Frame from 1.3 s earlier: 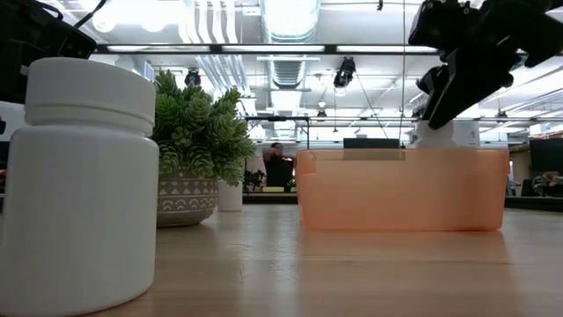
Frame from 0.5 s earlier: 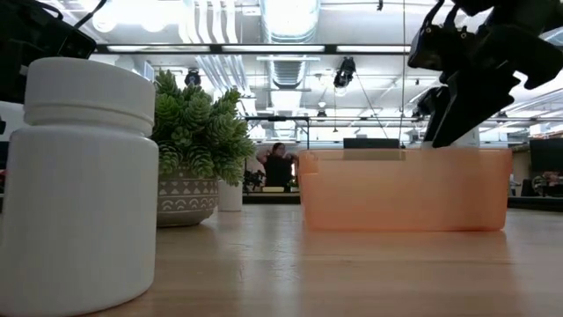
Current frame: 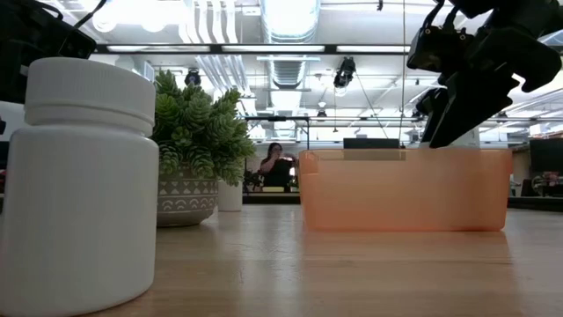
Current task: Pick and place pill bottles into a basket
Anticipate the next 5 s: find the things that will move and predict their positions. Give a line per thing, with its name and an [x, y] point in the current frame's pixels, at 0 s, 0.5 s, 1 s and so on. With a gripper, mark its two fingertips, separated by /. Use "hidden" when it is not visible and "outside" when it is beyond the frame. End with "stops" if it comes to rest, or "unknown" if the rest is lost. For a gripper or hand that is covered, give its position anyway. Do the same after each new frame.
robot's right gripper: [430, 148]/[420, 153] [431, 148]/[418, 153] [405, 108]/[396, 118] [371, 76]/[362, 86] [376, 77]/[367, 86] [415, 50]/[407, 64] [452, 5]/[437, 23] outside/[457, 7] [469, 11]/[452, 27] [465, 61]/[448, 69] [465, 66]/[448, 74]

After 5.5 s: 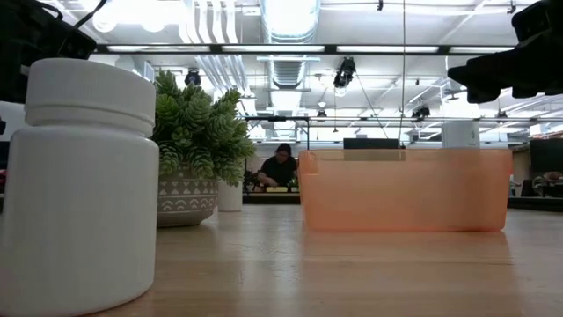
robot's left gripper: [144, 112]/[127, 106] [147, 98]/[131, 86] [156, 51]/[142, 22] outside outside outside outside outside outside outside outside

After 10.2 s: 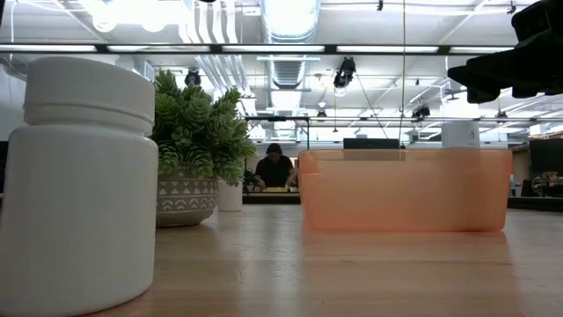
large white pill bottle: hidden hidden hidden hidden hidden hidden [16, 26] [96, 42] [197, 62] [226, 95] [324, 77]
robot's left gripper: outside outside outside outside outside outside outside [93, 14]/outside [188, 38]/[207, 9] [217, 67]/[232, 50] [300, 57]/[319, 39]

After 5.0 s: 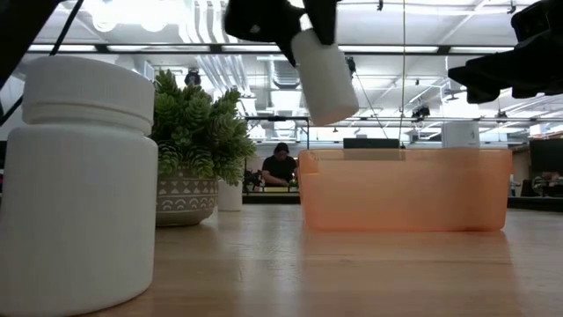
large white pill bottle: [324, 77] [332, 125] [331, 149] [325, 161] [324, 164] [322, 182] [323, 187] stops
robot's left gripper: [300, 57]/[319, 39] [313, 90]/[331, 79] [311, 119]/[328, 112] [307, 127]/[324, 121] [306, 130]/[323, 123] [307, 157]/[324, 152] [305, 158]/[333, 150] [316, 116]/[348, 100] [338, 66]/[370, 38] outside outside

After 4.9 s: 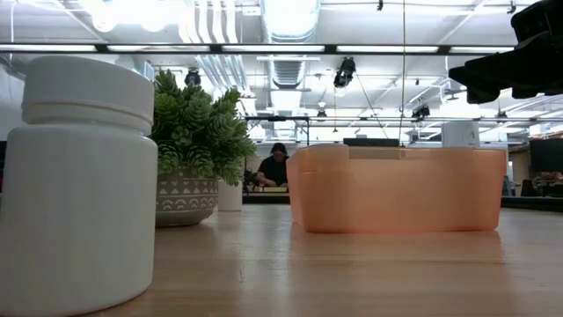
small white pill bottle: [81, 188] [81, 188] [81, 188] [81, 188] [81, 188] [81, 188] [89, 188] [131, 128] [233, 76] [321, 51] [340, 67]
robot's left gripper: outside outside outside [144, 59]/outside [138, 94]/[168, 44] [126, 127]/[151, 92] [134, 126]/[158, 100] [175, 85]/[194, 64] [252, 0]/outside [331, 10]/outside [337, 54]/[355, 47]

